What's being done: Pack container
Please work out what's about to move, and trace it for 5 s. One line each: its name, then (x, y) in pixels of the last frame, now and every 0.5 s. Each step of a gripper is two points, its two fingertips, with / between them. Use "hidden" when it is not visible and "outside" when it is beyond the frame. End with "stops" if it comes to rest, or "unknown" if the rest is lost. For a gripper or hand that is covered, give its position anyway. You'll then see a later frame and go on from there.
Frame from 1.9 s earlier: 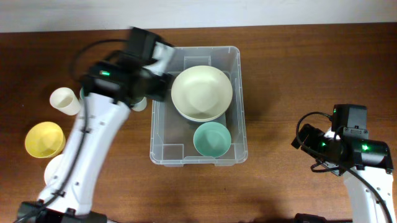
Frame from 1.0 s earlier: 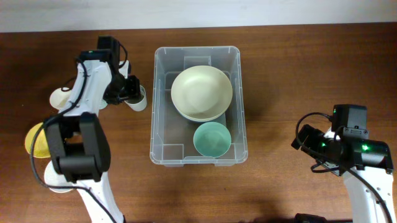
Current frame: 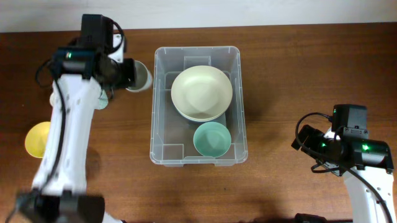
grey cup: (138, 77) (172, 119) (174, 135) (174, 141) stops
green cup: (94, 95) (94, 95) (94, 95) (94, 95) hidden (94, 95) (95, 96) (95, 89) (97, 82) (101, 82) hidden
robot's left gripper: (128, 80)/(128, 80) (162, 118)/(162, 119) (164, 134)/(165, 134) (159, 134)/(169, 137) (155, 104)/(168, 108) (79, 72)/(103, 69) (101, 98)/(121, 96) (111, 98)/(111, 98) (115, 76)/(115, 76) (113, 118)/(114, 118) (143, 118)/(144, 118)

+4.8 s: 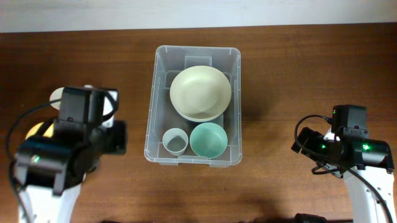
green cup: hidden (162, 126) (165, 129) (170, 134) (175, 140) stops
cream cup: (65, 101) (65, 101) hidden hidden hidden (65, 101) (65, 101) (72, 98) (83, 88) (134, 108) (171, 129)
robot's left gripper: (117, 128)/(118, 128) (174, 127)/(174, 127) (184, 137)/(184, 137) (178, 136)/(190, 141) (104, 85)/(123, 85) (61, 89)/(78, 83) (72, 99)/(88, 94) (81, 100)/(81, 100) (94, 81)/(94, 81) (164, 102)/(165, 102) (180, 135)/(181, 135)

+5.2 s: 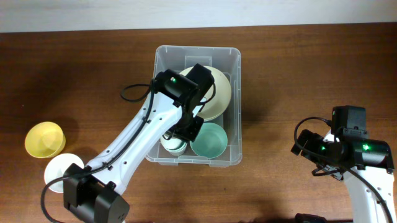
grey cup: (176, 142) (176, 142) (176, 142) (179, 143) (189, 146) (189, 146) (189, 146) (188, 145) (180, 142) stops
green cup: (175, 140) (175, 140) (175, 140) (179, 141) (189, 144) (189, 144) (189, 144) (188, 143) (179, 140) stops
cream cup: (172, 136) (174, 137) (175, 138) (179, 139) (189, 142) (189, 142) (189, 142) (188, 141) (179, 138) stops
clear plastic bin: (195, 106) (195, 106) (195, 106) (197, 106) (205, 107) (205, 107) (205, 107) (204, 107) (199, 106) stops
small green bowl: (208, 140) (208, 140) (208, 140) (212, 140) (221, 139) (221, 139) (221, 139) (220, 139) (212, 139) stops
robot's left gripper: (177, 134)/(186, 138) (163, 125)/(178, 131) (121, 116)/(121, 116) (149, 145)/(149, 145) (147, 144)/(147, 144) (79, 134)/(79, 134) (78, 134)/(78, 134) (78, 134)/(78, 134) (76, 134)/(79, 133) (79, 153)/(83, 150) (70, 175)/(77, 167)
robot's right gripper: (296, 146)/(326, 164) (296, 146)/(326, 164) (296, 146)/(326, 164) (296, 146)/(326, 164) (296, 146)/(326, 164) (289, 150)/(318, 165) (286, 157)/(288, 158) (257, 153)/(258, 153) (247, 153)/(254, 152) (281, 141)/(299, 147) (282, 145)/(302, 151)

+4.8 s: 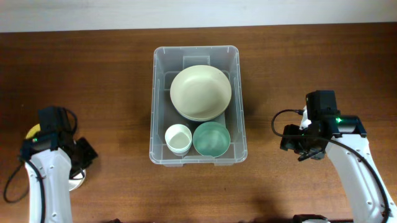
small white bowl: (65, 173) (65, 173) (65, 173) (65, 174) (76, 162) hidden hidden hidden (212, 138) stops
robot's left gripper: (81, 168)/(85, 165) (69, 176)/(80, 164) (71, 171)/(83, 158) (82, 164)/(82, 164) (97, 136)/(97, 136) (165, 104)/(165, 104) (213, 133)/(213, 133) (222, 141)/(222, 141) (218, 138)/(225, 153) (167, 87)/(184, 100) (36, 104)/(58, 94)
robot's right gripper: (282, 144)/(301, 150) (282, 145)/(302, 151) (282, 145)/(302, 151) (282, 145)/(302, 151) (282, 144)/(302, 151) (284, 143)/(303, 150) (314, 148)/(332, 164) (316, 150)/(334, 167) stops

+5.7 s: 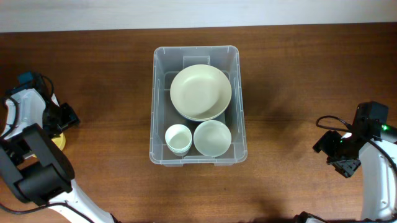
small yellow bowl: (45, 140) (49, 140) (62, 130) (98, 92) hidden hidden (213, 138) stops
robot's left gripper: (61, 136)/(78, 126) (69, 133)/(69, 133) (77, 130)/(77, 130) (143, 89)/(143, 89) (221, 128)/(221, 128) (223, 138)/(223, 138) (211, 128)/(222, 145) (123, 77)/(143, 79) (67, 80)/(102, 67) (68, 88)/(104, 77) (71, 134)/(110, 123)
robot's right gripper: (316, 150)/(334, 167) (316, 150)/(334, 167) (316, 150)/(334, 167) (316, 151)/(334, 167) (316, 151)/(334, 167) (316, 150)/(334, 167) (316, 151)/(334, 167) (304, 113)/(328, 125) (268, 81)/(301, 83) (277, 94)/(312, 97) (293, 128)/(329, 135)

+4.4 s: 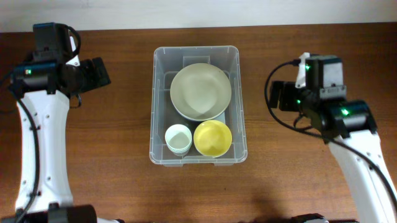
robot's left gripper: (68, 87)/(103, 75) (69, 121)/(108, 110) (73, 157)/(111, 146) (73, 157)/(111, 146) (73, 157)/(112, 146) (74, 157)/(112, 146) (74, 157)/(112, 146) (74, 157)/(112, 146) (75, 161)/(113, 150) (86, 147)/(123, 143) (96, 139)/(132, 141)
robot's right gripper: (273, 90)/(306, 92) (291, 118)/(328, 124) (294, 143)/(329, 150) (294, 143)/(329, 150) (286, 140)/(320, 142) (281, 131)/(315, 129) (275, 138)/(307, 133) stops

